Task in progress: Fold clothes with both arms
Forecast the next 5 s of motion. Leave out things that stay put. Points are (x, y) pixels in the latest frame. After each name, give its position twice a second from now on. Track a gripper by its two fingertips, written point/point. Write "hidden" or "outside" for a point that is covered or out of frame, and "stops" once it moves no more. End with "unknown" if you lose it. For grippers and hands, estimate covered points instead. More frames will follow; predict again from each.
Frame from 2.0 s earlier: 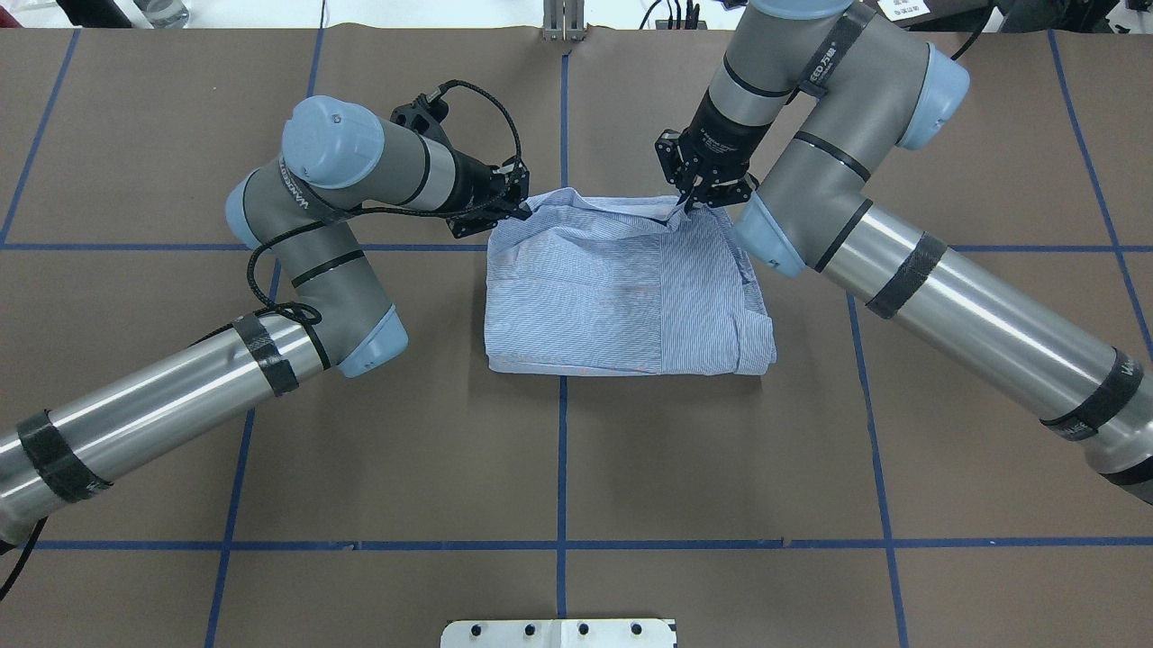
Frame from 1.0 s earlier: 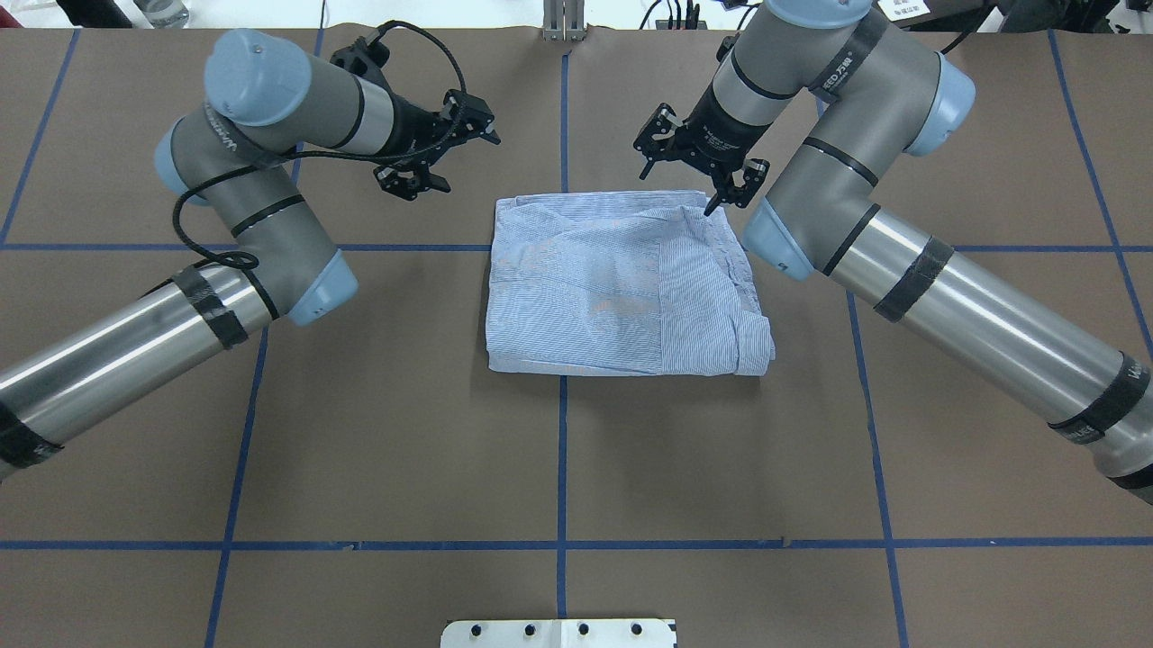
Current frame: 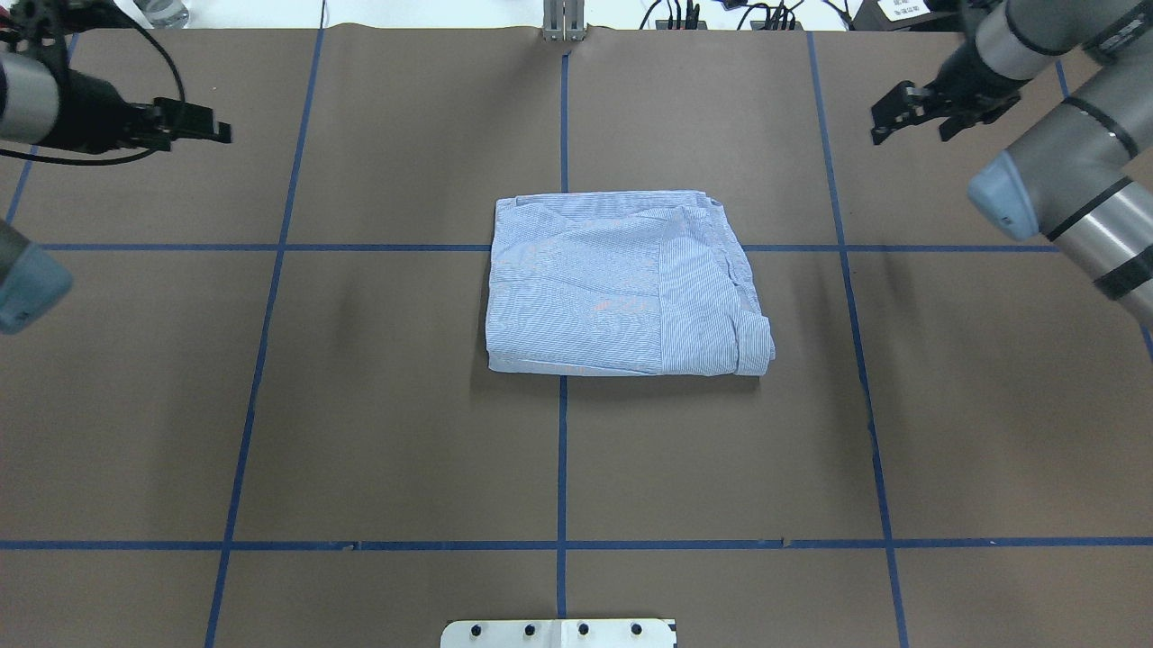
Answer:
robot's left gripper: (136, 135)/(195, 133) outside outside outside outside outside outside outside stops
robot's right gripper: (907, 139)/(970, 131) (1108, 159)/outside outside outside outside outside outside outside outside outside outside

